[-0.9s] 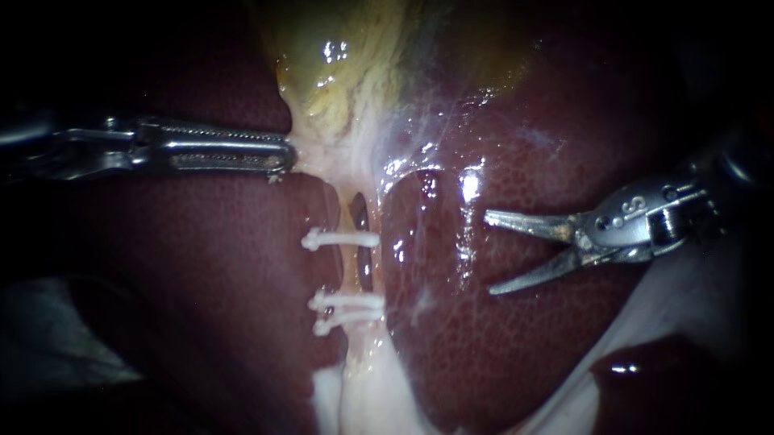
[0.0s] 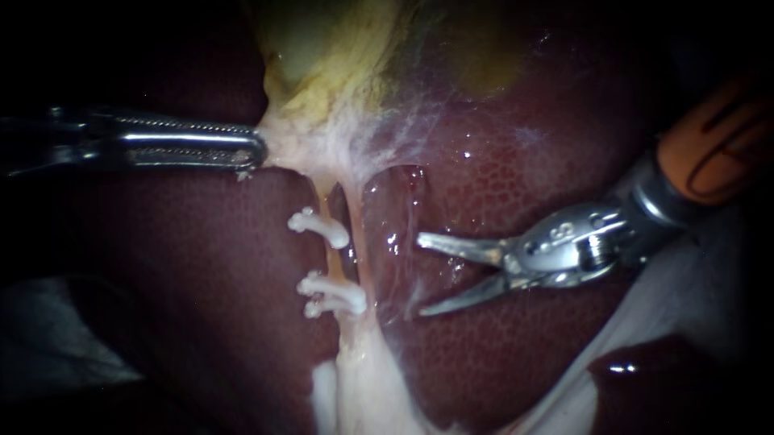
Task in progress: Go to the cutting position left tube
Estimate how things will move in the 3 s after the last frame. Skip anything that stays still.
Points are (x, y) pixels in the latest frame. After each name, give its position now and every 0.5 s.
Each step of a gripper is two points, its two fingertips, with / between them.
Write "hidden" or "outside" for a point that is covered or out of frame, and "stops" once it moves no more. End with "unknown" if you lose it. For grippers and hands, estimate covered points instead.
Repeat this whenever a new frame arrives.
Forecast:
white surgical clip: (319, 226) (319, 226) (319, 226) (315, 229) (311, 232) (307, 240) (305, 244)
white surgical clip: (331, 288) (331, 288) (330, 288) (329, 292) (328, 298) (321, 305) (317, 309)
white surgical clip: (334, 306) (334, 306) (334, 306) (330, 308) (327, 312) (321, 319) (318, 323)
right gripper: (418, 239)/(420, 313) (380, 242)/(379, 309) (342, 245)/(339, 304) (303, 246)/(303, 303) (267, 248)/(271, 304) (249, 255)/(251, 311) (238, 260)/(239, 315)

